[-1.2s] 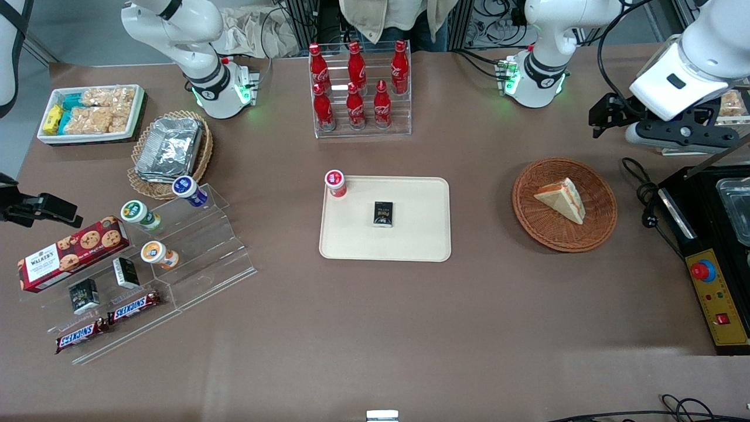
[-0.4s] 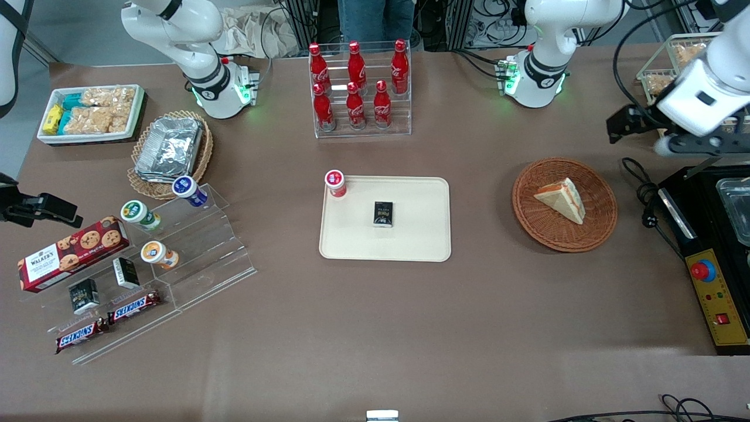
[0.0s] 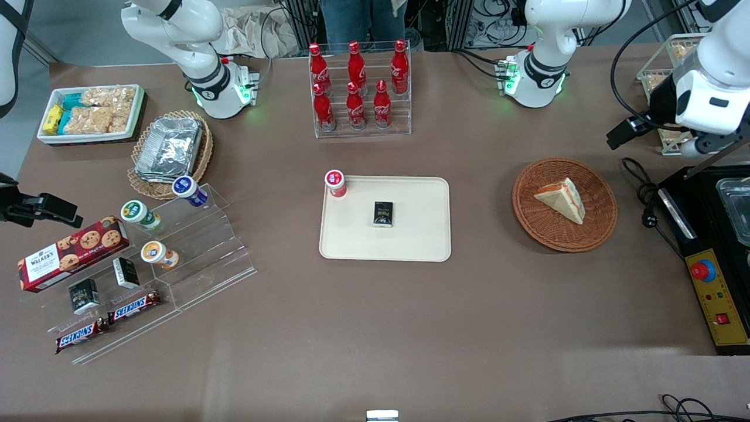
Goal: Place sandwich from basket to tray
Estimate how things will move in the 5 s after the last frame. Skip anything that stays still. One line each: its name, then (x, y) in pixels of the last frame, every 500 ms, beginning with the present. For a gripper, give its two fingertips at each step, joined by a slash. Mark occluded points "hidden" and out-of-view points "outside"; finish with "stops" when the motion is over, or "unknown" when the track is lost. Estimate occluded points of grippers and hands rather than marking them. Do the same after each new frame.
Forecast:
triangular sandwich: (562, 199) (562, 199) (562, 199) (562, 199) (562, 199) (559, 197) (557, 195) (508, 202) (457, 210) (437, 212) (430, 212)
gripper: (613, 146)/(652, 127) (604, 150)/(629, 123) (579, 194)/(595, 165) (562, 203)/(576, 177) (552, 207)/(566, 183) (557, 210)/(563, 199) (553, 189)/(559, 182) (509, 182)/(518, 178) (446, 191)/(455, 191) (424, 202)/(432, 203) (427, 202)/(437, 203)

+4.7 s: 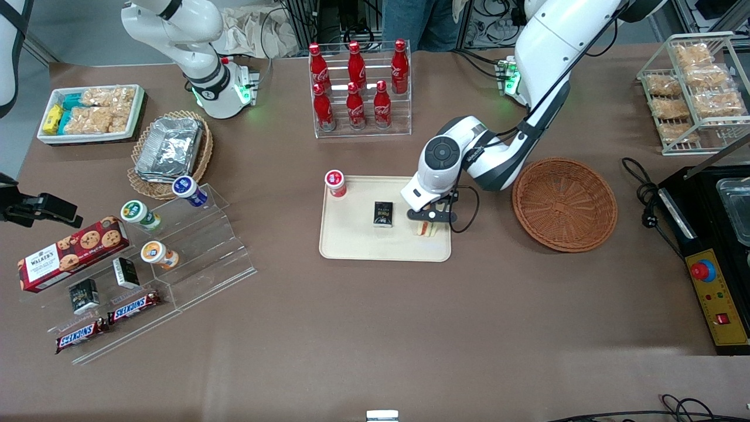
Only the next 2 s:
gripper: (426, 203)/(434, 203) (423, 201)/(442, 202) (426, 201)/(462, 199) (493, 209)/(536, 202) (599, 168)/(647, 164)

